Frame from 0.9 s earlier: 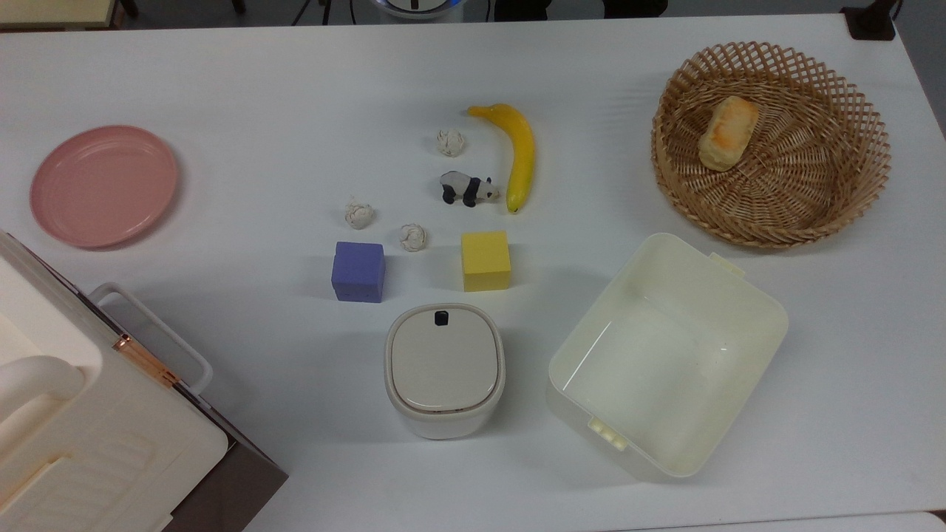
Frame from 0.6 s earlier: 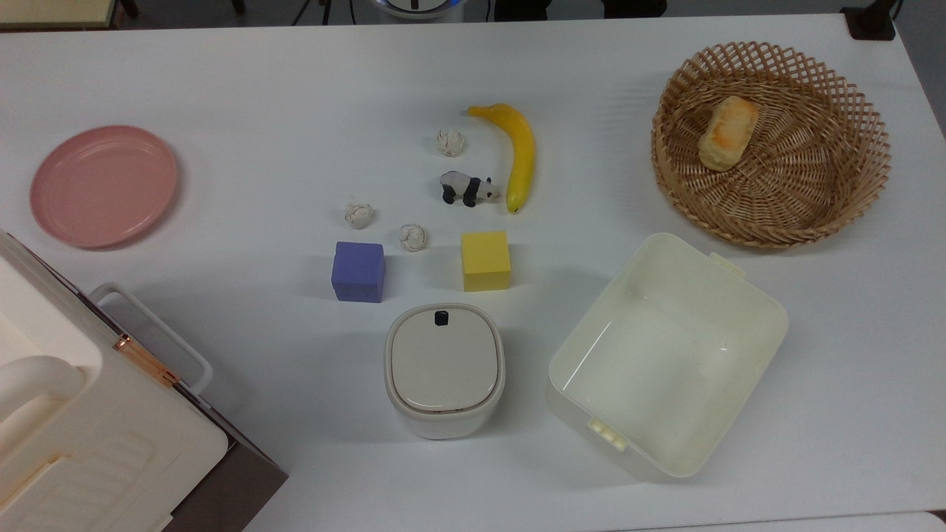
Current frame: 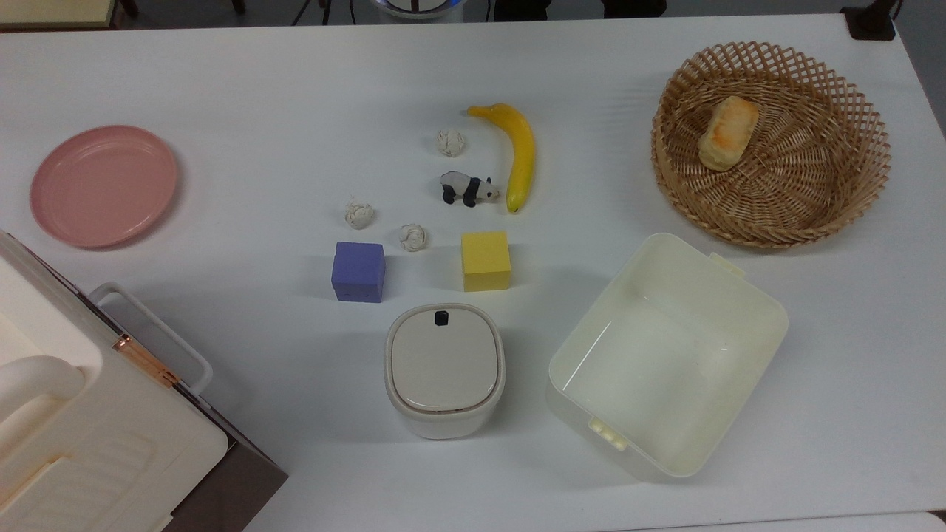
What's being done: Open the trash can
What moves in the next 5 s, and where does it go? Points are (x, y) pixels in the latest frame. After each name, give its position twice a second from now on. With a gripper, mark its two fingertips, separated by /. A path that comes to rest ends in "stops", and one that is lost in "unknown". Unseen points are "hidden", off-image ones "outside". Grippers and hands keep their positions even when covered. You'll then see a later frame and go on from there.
black robot gripper: (322, 4)/(415, 9) (322, 6)/(415, 10) (322, 8)/(415, 12) (322, 9)/(415, 13) (322, 9)/(415, 13) (321, 9)/(414, 13) (319, 11)/(410, 16) (314, 21)/(406, 28) (313, 46)/(406, 52) (357, 88)/(424, 90) (400, 114)/(407, 114)

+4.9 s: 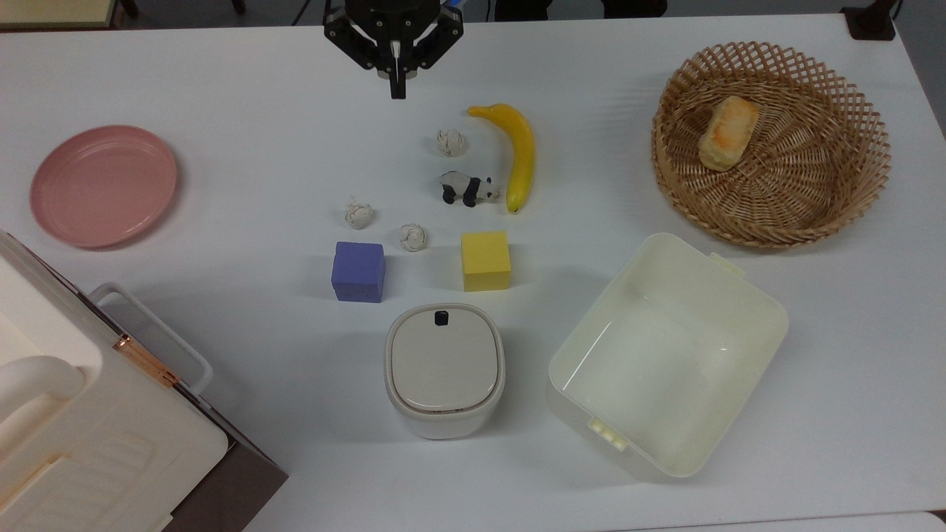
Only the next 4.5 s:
black robot gripper: (395, 98)/(402, 98) (423, 191)/(431, 191) (450, 279)/(457, 279) (459, 329)/(467, 329) (454, 319)/(462, 319) (441, 243)/(448, 243) (420, 125)/(427, 125) (388, 58)/(396, 58) (360, 38)/(383, 38) (343, 35)/(408, 37)

